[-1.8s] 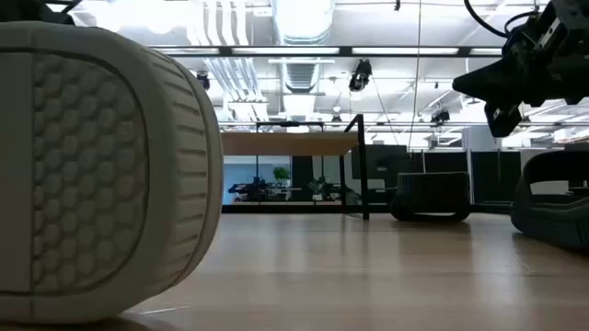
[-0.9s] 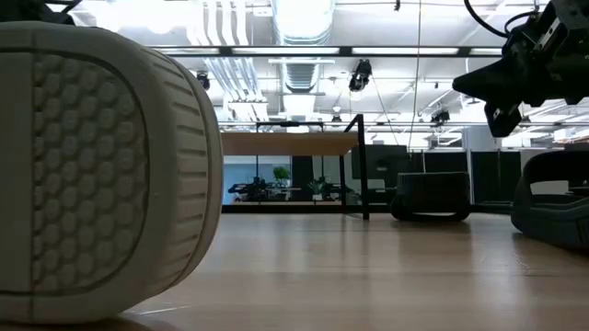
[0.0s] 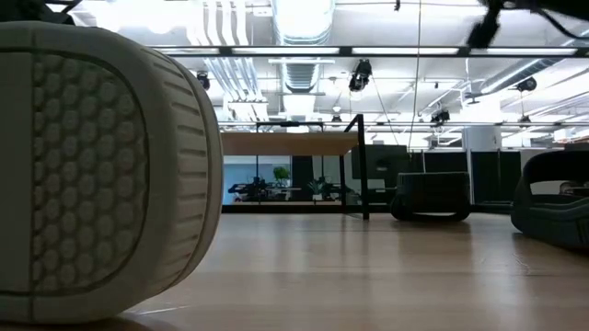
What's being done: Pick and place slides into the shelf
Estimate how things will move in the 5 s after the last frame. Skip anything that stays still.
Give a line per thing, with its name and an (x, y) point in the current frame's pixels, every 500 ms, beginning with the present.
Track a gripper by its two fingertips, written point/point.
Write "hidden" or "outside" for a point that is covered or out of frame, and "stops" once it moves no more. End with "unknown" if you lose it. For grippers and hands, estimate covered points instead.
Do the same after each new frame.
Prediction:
black slide sandal: (571, 202) (571, 202) (571, 202) (571, 202) (571, 202) (569, 201) (517, 81) (346, 26) (296, 66) (285, 113) (280, 116)
robot's right gripper: outside (437, 34)/(438, 35) outside outside outside (572, 197)/(567, 176) (527, 100)/(527, 100) (323, 31)/(323, 31) (286, 85)/(286, 84) (277, 116)/(277, 116) (278, 121)/(281, 116)

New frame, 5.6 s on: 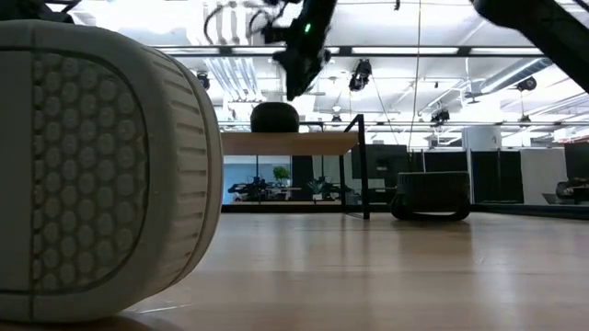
white slide sandal: (78, 172) (78, 172) (78, 172) (78, 172) (78, 172) (78, 172) (78, 172) (100, 172) (352, 97) (367, 110) (308, 151)
robot's left gripper: (141, 102)/(141, 102) (143, 102)/(143, 102) (150, 36)/(150, 36) (163, 41)/(163, 41) (93, 18)/(93, 18) (8, 37)/(8, 37) outside outside (1, 31)/(1, 31) (24, 46)/(24, 46) (27, 63)/(27, 63)
robot's right gripper: (291, 99)/(297, 96) (328, 67)/(335, 71) (353, 52)/(363, 60) (445, 38)/(464, 45) (502, 79)/(539, 84) (236, 13)/(258, 49) (6, 45)/(15, 95) (27, 89)/(33, 113) (239, 68)/(240, 69) (336, 140)/(337, 141) (260, 142)/(261, 143)

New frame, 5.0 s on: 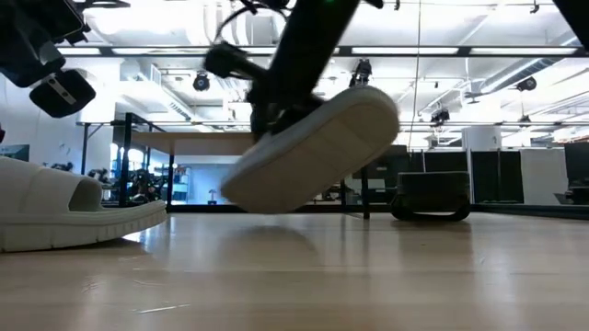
white slide sandal: (308, 151) (294, 178) (271, 200) (267, 204) (267, 204) (276, 203) (271, 203) stops
robot's left gripper: (27, 63)/(27, 63) (37, 61)/(37, 61) (42, 62)/(42, 62) (142, 74)/(142, 74) (203, 163)/(203, 163) (232, 204)/(232, 204) (196, 136)/(196, 136) (129, 66)/(129, 66) (118, 69)/(118, 69) (119, 76)/(119, 76) (58, 65)/(58, 65)
robot's right gripper: (260, 142)/(261, 143) (228, 154)/(253, 166) (275, 119)/(300, 126) (337, 116)/(337, 116) (378, 18)/(378, 18) (395, 19)/(395, 19) (402, 41)/(402, 42) (317, 145)/(317, 145) (274, 222)/(274, 222) (270, 208)/(270, 208) (254, 142)/(254, 142)

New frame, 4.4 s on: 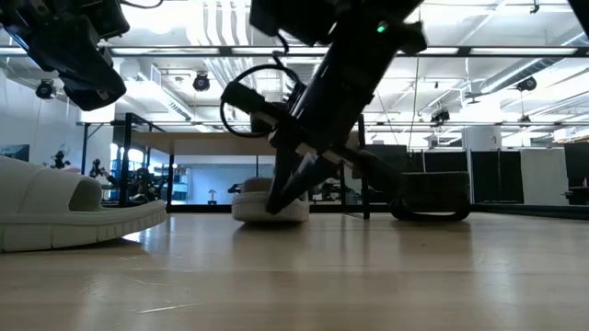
white slide sandal: (44, 209) (44, 209) (44, 209) (44, 209) (44, 209) (44, 209) (52, 208) (80, 208) (103, 204) (88, 197) (92, 207)
robot's left gripper: (118, 74)/(118, 74) (77, 70)/(77, 70) outside (34, 88)/(37, 65) (53, 89)/(74, 72) outside/(23, 68) outside (75, 174)/(94, 158) (124, 170)/(125, 170) (123, 167)/(125, 166) (125, 147)/(135, 137)
robot's right gripper: (270, 209)/(270, 209) (255, 169)/(255, 169) (261, 107)/(268, 114) (329, 85)/(377, 114) (482, 71)/(538, 91) (568, 94)/outside (573, 100)/outside (575, 103)/outside (584, 105)/outside (558, 117)/outside (549, 119)/outside

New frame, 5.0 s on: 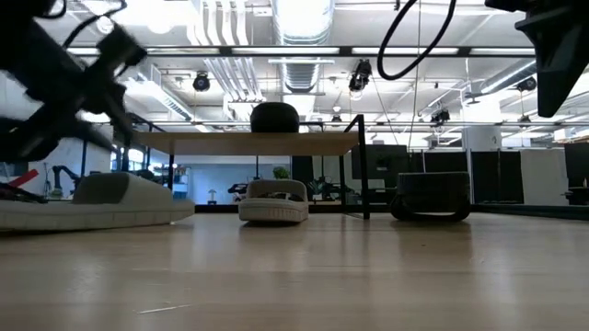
white slide sandal: (92, 207) (92, 207) (92, 207) (98, 206) (104, 206) (104, 206) (104, 206) (129, 205) (164, 204) (169, 204) (175, 204)
robot's left gripper: (125, 147)/(135, 137) (49, 132)/(51, 128) (22, 170)/(22, 170) (39, 201)/(39, 201) (133, 186)/(133, 186) (39, 171)/(39, 171) outside (2, 228)/(2, 228) (93, 206)/(93, 206) (106, 196)/(106, 196) (151, 210)/(151, 210)
robot's right gripper: (549, 119)/outside (542, 121)/outside (543, 126)/outside (543, 126)/outside (543, 126)/outside (544, 129)/outside (546, 137)/outside (547, 139)/outside (547, 140)/outside (554, 141)/outside (553, 141)/outside

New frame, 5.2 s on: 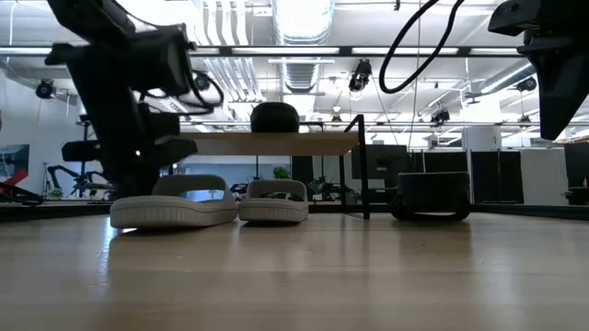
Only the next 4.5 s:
white slide sandal: (177, 204) (177, 204) (177, 204) (192, 202) (205, 201) (209, 202) stops
robot's left gripper: (151, 205)/(151, 205) (132, 134)/(132, 134) (137, 188)/(137, 188) (154, 220)/(154, 220) (212, 205)/(212, 205) (171, 119)/(171, 119) (147, 98)/(147, 98) (133, 93)/(133, 93) (128, 96)/(128, 96) (128, 96)/(128, 96)
robot's right gripper: (553, 141)/outside (553, 141)/outside (557, 144)/outside (555, 143)/outside (549, 142)/outside (541, 139)/(587, 151) (481, 102)/(513, 126) (467, 141)/(497, 174) (454, 171)/(486, 205) (435, 174)/(461, 201)

